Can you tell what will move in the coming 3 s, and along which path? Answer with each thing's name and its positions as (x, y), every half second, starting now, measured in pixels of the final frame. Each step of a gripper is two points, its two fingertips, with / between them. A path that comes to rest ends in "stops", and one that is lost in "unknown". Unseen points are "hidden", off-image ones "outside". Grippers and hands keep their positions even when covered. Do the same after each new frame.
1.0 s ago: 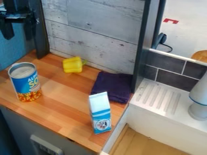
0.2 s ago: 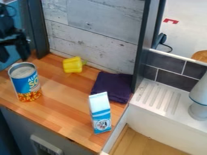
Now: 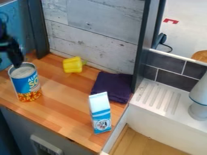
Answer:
blue alphabet soup can: (26, 82) (26, 82) (26, 82) (29, 78) (38, 70) (45, 62) (50, 57)
black robot gripper: (0, 68)/(17, 68) (0, 86)/(8, 91) (0, 95)/(16, 102) (8, 89)/(27, 96) (20, 79)/(38, 85) (28, 73)/(46, 78) (33, 72)/(50, 77)

